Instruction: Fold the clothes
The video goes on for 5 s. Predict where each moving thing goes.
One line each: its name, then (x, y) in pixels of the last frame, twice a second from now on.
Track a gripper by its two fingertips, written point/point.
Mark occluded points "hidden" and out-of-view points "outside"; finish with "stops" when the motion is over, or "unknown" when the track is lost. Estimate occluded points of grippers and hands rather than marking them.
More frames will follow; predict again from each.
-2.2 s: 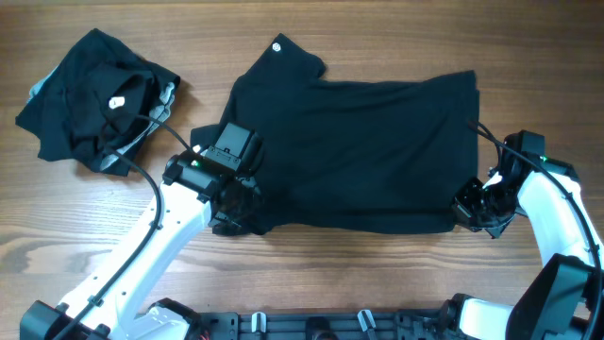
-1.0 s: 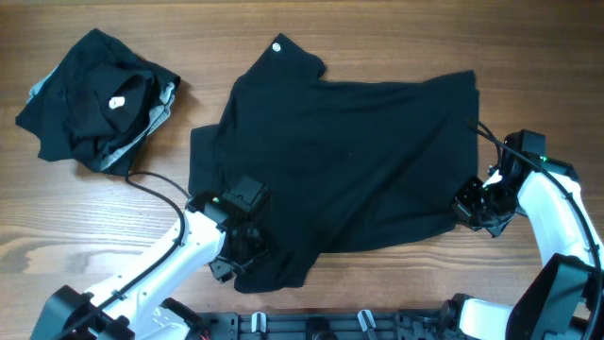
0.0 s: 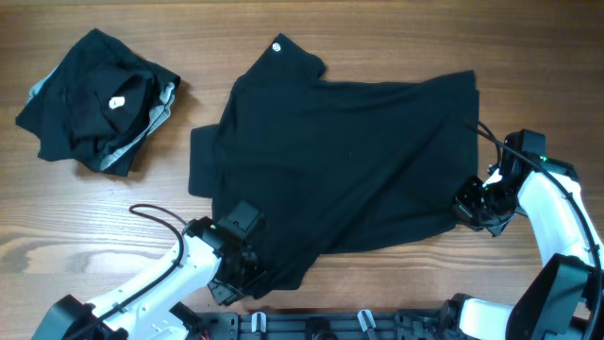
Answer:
black t-shirt: (329, 167) (332, 167) (340, 166) (342, 153) (344, 146) (344, 146) (343, 146) (324, 157) (319, 160) stops
robot's left gripper: (250, 291)/(252, 290) (250, 265)/(250, 265) (236, 259)/(237, 259) (250, 203)/(251, 202) (231, 179)/(240, 175) (247, 200)/(261, 197) (211, 211)/(229, 202) (191, 227)/(201, 220) (186, 206)/(201, 196) stops
robot's right gripper: (456, 214)/(458, 217) (452, 235)/(452, 236) (478, 241)/(478, 242) (468, 202)/(468, 202) (464, 169)/(474, 188) (456, 181)/(469, 201) (453, 197)/(472, 226) (450, 215)/(464, 235) (432, 184)/(445, 199) (439, 188)/(440, 189) (443, 152)/(449, 163)

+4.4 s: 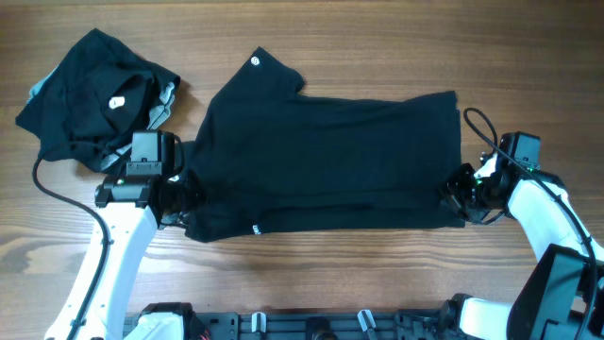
robot's left gripper: (186, 205)/(201, 196) (186, 205)/(201, 196) (222, 206)/(239, 203) (252, 208)/(253, 208) (244, 187)/(255, 186) (220, 189)/(224, 187) (226, 199)/(226, 199) (238, 146)/(239, 145) (239, 172)/(240, 172) (240, 147)/(241, 147) (254, 182)/(254, 182)
robot's right gripper: (436, 187)/(444, 199) (442, 156)/(444, 159) (436, 172)/(447, 183) stops

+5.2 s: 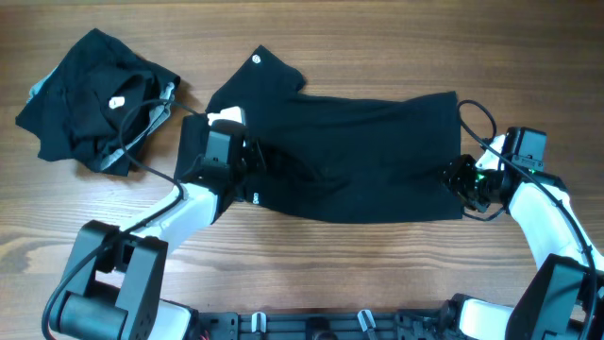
black t-shirt: (322, 152) (321, 152) (318, 154) (298, 162) (300, 172) (301, 172) (326, 181) stops
robot's left gripper: (255, 145)/(255, 145) (203, 185)/(211, 181) (193, 205)/(194, 205) (168, 217)/(169, 217) (165, 223)/(178, 212) (190, 181)/(191, 180) (195, 199)/(208, 190) (247, 68)/(264, 68) (271, 63)/(292, 69) (268, 65)/(268, 65) (251, 66)/(251, 67)
robot's right gripper: (437, 172)/(450, 184) (437, 173)/(450, 185) (454, 181)/(469, 198) (428, 216)/(432, 219) (448, 228)/(459, 240) (444, 185)/(444, 185) (460, 232)/(462, 235) (467, 152)/(476, 163) (469, 152)/(479, 163) (481, 132)/(496, 147) (448, 115)/(463, 125)

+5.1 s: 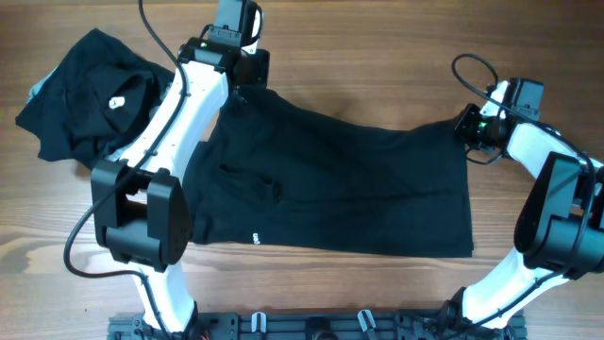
black t-shirt: (323, 183) (323, 179) (321, 192) (320, 199) (320, 201) (321, 199) (336, 195) (308, 195) stops
robot's left gripper: (251, 67)/(251, 67) (239, 73)/(239, 73) (224, 103)/(225, 103) (225, 170)/(225, 170) (215, 182)/(229, 181) (210, 165)/(229, 164) (209, 163)/(227, 162) (208, 163)/(226, 161) (208, 162)/(227, 160) (208, 161)/(227, 160) (198, 162)/(220, 159)
robot's right gripper: (455, 121)/(460, 125) (474, 114)/(474, 115) (485, 142)/(485, 142) (481, 195)/(482, 195) (465, 183)/(486, 204) (441, 206)/(442, 207) (445, 173)/(447, 174) (326, 184)/(341, 189) (336, 204)/(339, 205) (362, 207)/(363, 207) (330, 184)/(331, 184)

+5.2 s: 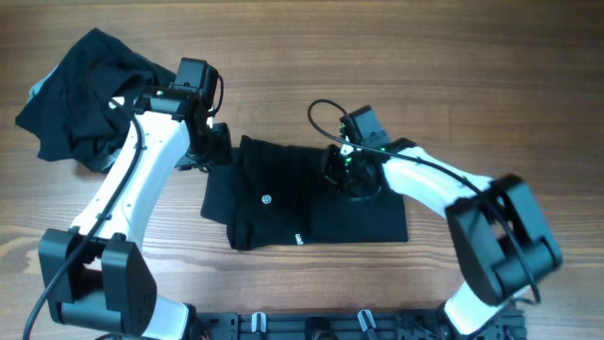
black t-shirt: (308, 195) (308, 195) (314, 197) (319, 197) (314, 193) (311, 190) (316, 188) (319, 187) (317, 185) (320, 183) (327, 185)
robot's left gripper: (198, 161)/(225, 158) (208, 190)/(244, 177) (228, 187)/(259, 179) (257, 192)/(263, 191) (266, 154)/(266, 154) (332, 190)/(348, 190) (258, 147)/(280, 142) (282, 182)/(297, 182) (281, 184)/(297, 183) (278, 183)/(296, 183) (243, 157)/(278, 149)
robot's right gripper: (317, 176)/(317, 176) (321, 178)/(324, 179) (295, 151)/(315, 152) (352, 175)/(372, 183) (359, 176)/(380, 184) (361, 179)/(385, 188) (357, 168)/(384, 173) (364, 156)/(385, 157) (350, 218)/(351, 218) (381, 202)/(402, 206) (353, 151)/(356, 151)

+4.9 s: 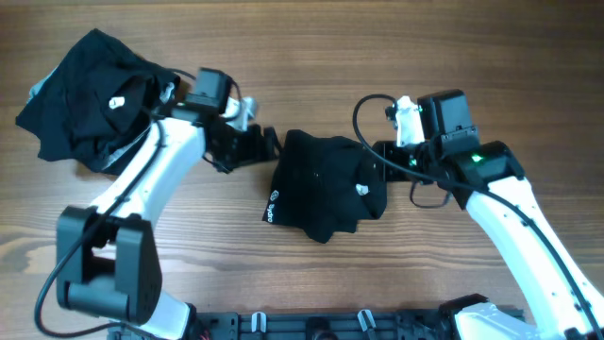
black t-shirt: (326, 184) (331, 188) (284, 161) (81, 60) (87, 96) (81, 97) stops
robot's left gripper: (251, 163)/(284, 158) (275, 173)/(302, 163) (296, 180)/(298, 180) (62, 71)/(65, 64) (47, 140)/(67, 100) (138, 132)/(201, 145) (136, 132)/(199, 145) (136, 132)/(199, 145) (136, 132)/(199, 145) (119, 114)/(187, 126) (166, 177)/(216, 184)
robot's right gripper: (362, 160)/(376, 159) (350, 178)/(350, 178) (357, 162)/(368, 165) (350, 147)/(371, 150) (349, 147)/(369, 149) (383, 140)/(436, 128) (386, 133)/(451, 89) (419, 178)/(471, 164) (415, 180)/(464, 171) stops

